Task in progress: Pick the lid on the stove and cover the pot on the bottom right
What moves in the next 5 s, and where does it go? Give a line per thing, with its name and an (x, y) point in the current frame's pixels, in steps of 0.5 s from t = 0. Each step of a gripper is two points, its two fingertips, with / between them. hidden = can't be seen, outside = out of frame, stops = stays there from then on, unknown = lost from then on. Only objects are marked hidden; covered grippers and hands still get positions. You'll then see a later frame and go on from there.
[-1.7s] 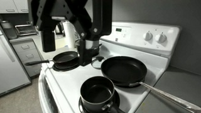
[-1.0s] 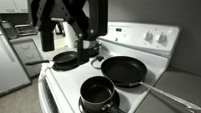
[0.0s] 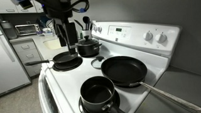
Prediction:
black two-finger gripper: (63, 46)/(73, 55) (66, 48)/(73, 54) (71, 50)/(74, 55) (78, 53)/(78, 59) (81, 54)/(80, 60) (89, 52)/(88, 57) (98, 50)/(95, 55) (100, 51)/(96, 57) (99, 53)/(95, 58) (100, 56)/(96, 61) (104, 58)/(99, 64)

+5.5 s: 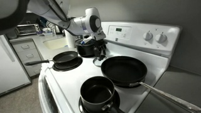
small glass lid with black knob: (101, 61) (101, 61) (101, 61) (101, 61) (101, 61) (101, 60) (100, 57) (100, 54) (101, 50) (104, 47) (106, 42)
black two-finger gripper: (105, 56)/(99, 61) (105, 53)/(100, 59) (104, 56)/(99, 60) (103, 57)/(99, 61) (103, 57)/(99, 60) (102, 57)/(99, 59) (101, 54)/(99, 56) (100, 51)/(99, 53) (101, 47)/(100, 48) (103, 43)/(103, 45) (104, 39)/(106, 40)

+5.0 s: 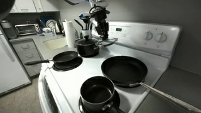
small glass lid with black knob: (106, 42) (102, 45) (98, 48) (98, 54) (100, 58) (99, 62) (98, 71) (94, 77) (94, 79) (95, 79) (97, 79)
black two-finger gripper: (104, 39)/(106, 40) (100, 42)/(102, 43) (95, 45)/(98, 45) (95, 51)/(99, 51) (95, 55)/(101, 54) (93, 60)/(102, 58) (92, 68)/(102, 65) (88, 74)/(99, 71) (87, 76)/(99, 73) (89, 78)/(100, 74) (91, 78)/(101, 74)

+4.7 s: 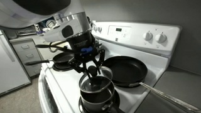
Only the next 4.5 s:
small glass lid with black knob: (95, 79) (98, 79) (97, 82) (96, 85) (95, 86) (95, 88) stops
black two-finger gripper: (90, 78)/(100, 74) (92, 78)/(102, 74) (92, 81)/(102, 76) (91, 83)/(101, 79) (90, 85)/(100, 81) (89, 86)/(99, 83) (87, 87)/(100, 83) (81, 90)/(101, 84) (81, 81)/(102, 71) (85, 67)/(104, 55)

